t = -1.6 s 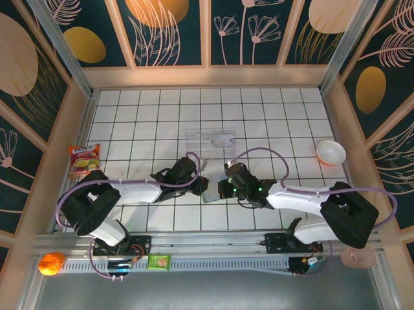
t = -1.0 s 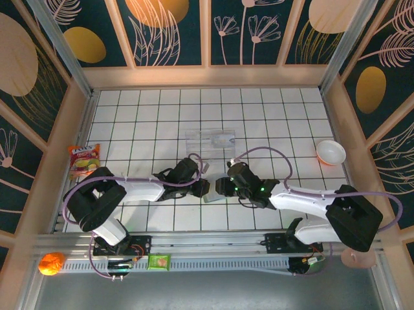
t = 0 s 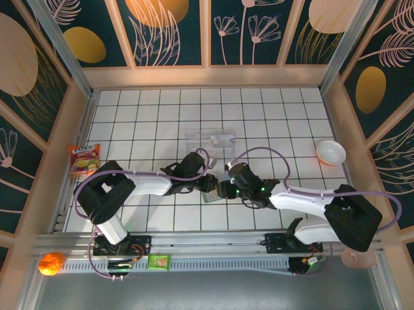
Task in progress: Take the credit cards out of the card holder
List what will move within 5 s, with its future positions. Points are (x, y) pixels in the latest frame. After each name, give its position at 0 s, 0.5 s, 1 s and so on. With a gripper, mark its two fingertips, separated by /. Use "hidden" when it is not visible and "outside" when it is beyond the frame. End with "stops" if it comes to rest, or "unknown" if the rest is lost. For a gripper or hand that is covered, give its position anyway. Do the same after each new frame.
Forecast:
green card holder with blue sleeves: (221, 187) (225, 188) (230, 188) (232, 188) (227, 189) (220, 191) stops
white patterned credit card: (212, 190) (216, 190) (220, 190) (223, 190) (218, 191) (210, 192) (211, 191) stops
robot's left gripper: (217, 184)/(217, 184) (214, 182)/(215, 182) (210, 185)/(211, 185) (210, 185)/(211, 185) (207, 184)/(209, 185) (201, 188)/(206, 190) stops
robot's right gripper: (219, 188)/(227, 186) (231, 191)/(233, 191) (235, 187)/(242, 189) (230, 179)/(236, 180) (231, 190)/(234, 190) (221, 189)/(225, 189) (214, 185)/(219, 185) (215, 190)/(220, 190) (213, 189)/(218, 190) (214, 190)/(219, 191) (221, 188)/(228, 188)

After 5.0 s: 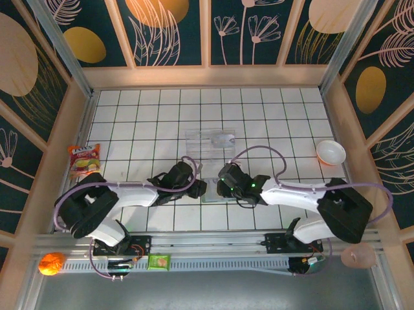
white patterned credit card: (213, 189) (213, 189) (214, 190) (217, 190) (222, 188) (226, 180) (220, 166) (215, 165) (210, 164) (210, 163) (217, 141)
robot's left gripper: (200, 184)/(205, 186) (208, 182)/(212, 183) (209, 185)/(210, 185) (209, 185)/(210, 185) (209, 185)/(209, 185) (205, 184)/(208, 185) (203, 170)/(207, 172) (204, 167)/(206, 170) (205, 168)/(206, 170) (206, 168)/(206, 168) (212, 142)/(212, 142)
robot's right gripper: (221, 187)/(228, 187) (219, 183)/(225, 183) (221, 188)/(227, 188) (222, 189)/(224, 189) (227, 187)/(227, 187) (234, 183)/(235, 183) (225, 165)/(225, 165) (220, 164)/(220, 164) (218, 163)/(218, 163) (217, 163)/(217, 163) (242, 161)/(245, 162)

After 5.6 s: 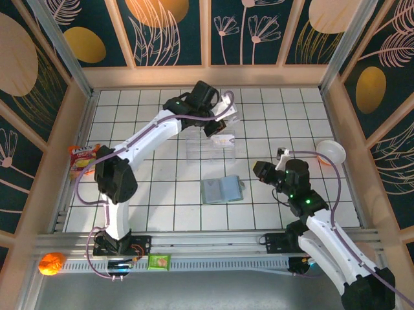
white patterned credit card: (232, 119) (226, 133) (222, 137) stops
robot's left gripper: (223, 125)/(223, 125) (222, 131)/(222, 131) (217, 141)/(217, 141) (218, 138)/(218, 138) (219, 136)/(219, 136) (219, 139)/(219, 139) (218, 134)/(219, 141) (220, 120)/(222, 128) (186, 104)/(207, 114) (164, 147)/(184, 150) (160, 158)/(179, 159)
robot's right gripper: (254, 164)/(257, 165) (255, 166)/(258, 167) (255, 167)/(258, 168) (255, 166)/(258, 168) (255, 167)/(258, 168) (255, 167)/(258, 168) (256, 166)/(258, 168) (252, 167)/(256, 169) (226, 153)/(226, 153) (223, 140)/(223, 140) (218, 141)/(221, 141)

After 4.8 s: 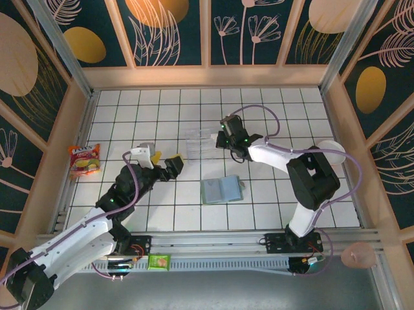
robot's left gripper: (161, 153)/(180, 155) (161, 163)/(179, 163) (161, 170)/(178, 168) (168, 174)/(182, 174) (197, 181)/(197, 181) (200, 186)/(200, 186) (202, 189)/(202, 189) (202, 189)/(202, 189) (206, 190)/(206, 190) (227, 192)/(227, 192) (218, 178)/(221, 179)
robot's right gripper: (223, 138)/(223, 138) (211, 156)/(220, 156) (206, 190)/(214, 186) (208, 189)/(208, 189) (210, 184)/(210, 184) (209, 185)/(209, 185) (211, 185)/(212, 185) (236, 180)/(247, 181) (219, 173)/(227, 173) (227, 172)/(235, 173) (225, 174)/(233, 174)

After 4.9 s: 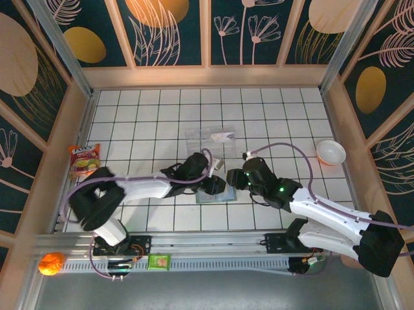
white patterned credit card: (207, 190) (207, 190) (207, 190) (207, 190) (207, 190) (207, 190) (207, 190) (208, 190) (209, 190) (211, 190) (216, 187)
robot's left gripper: (223, 185)/(226, 186) (199, 187)/(201, 187) (201, 185)/(202, 186) (200, 183)/(203, 184) (196, 185)/(200, 185) (196, 185)/(200, 186) (205, 185)/(206, 185) (202, 188)/(202, 188) stops
robot's right gripper: (229, 174)/(237, 175) (215, 187)/(217, 187) (223, 192)/(225, 192) (209, 185)/(214, 184) (209, 190)/(213, 190) (211, 189)/(215, 189) (211, 183)/(216, 182) (211, 184)/(216, 184) (215, 188)/(219, 188) (216, 189)/(216, 189) (221, 187)/(221, 187)

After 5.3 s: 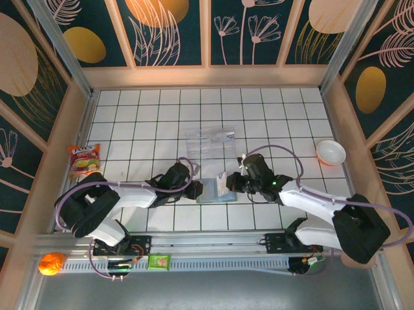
white patterned credit card: (222, 184) (221, 160) (217, 155) (214, 153) (217, 146) (226, 135) (235, 123) (227, 129) (224, 132) stops
robot's left gripper: (202, 188)/(202, 188) (201, 163)/(207, 167) (205, 159)/(207, 162) (206, 160)/(206, 162) (206, 160)/(206, 162) (212, 148)/(212, 148) (226, 125)/(226, 125) (218, 135)/(218, 135) stops
robot's right gripper: (227, 183)/(227, 183) (226, 161)/(226, 161) (224, 156)/(224, 156) (219, 156)/(219, 156) (217, 156)/(217, 156) (226, 159)/(228, 158) (242, 162)/(245, 162) (253, 158)/(256, 159) stops

